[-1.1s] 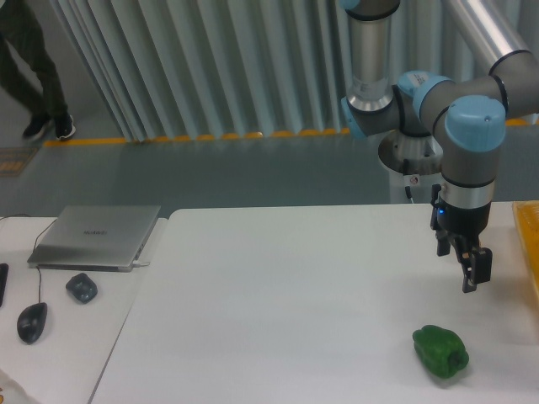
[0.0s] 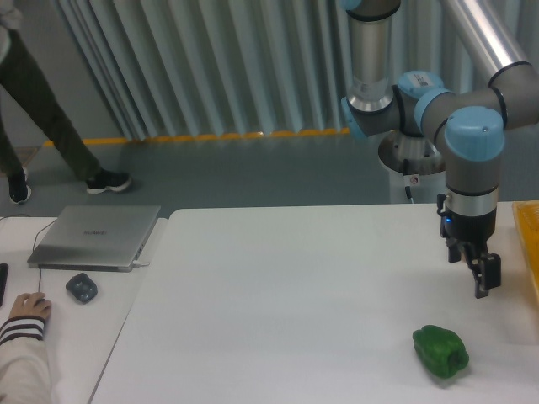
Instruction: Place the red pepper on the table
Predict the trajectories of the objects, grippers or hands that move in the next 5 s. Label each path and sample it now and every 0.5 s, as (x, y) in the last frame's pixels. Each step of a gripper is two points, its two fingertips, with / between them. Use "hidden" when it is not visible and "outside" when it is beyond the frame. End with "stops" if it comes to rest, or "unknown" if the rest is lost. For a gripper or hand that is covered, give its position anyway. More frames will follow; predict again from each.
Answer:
gripper: (480, 295)/(455, 264) (517, 286)/(497, 252) outside outside outside outside outside outside outside outside (521, 251)/(520, 232)

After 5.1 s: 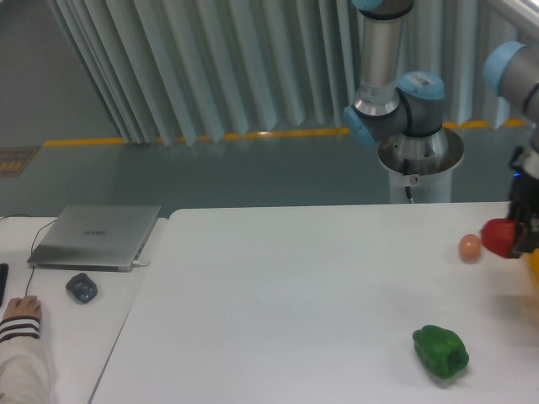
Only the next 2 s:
red pepper: (502, 238) (440, 262) (438, 272) (436, 283) (435, 291)
gripper: (514, 250)/(511, 231) (452, 272)/(445, 255) (436, 286)/(430, 268) (436, 292)/(426, 263) (437, 295)/(425, 259)

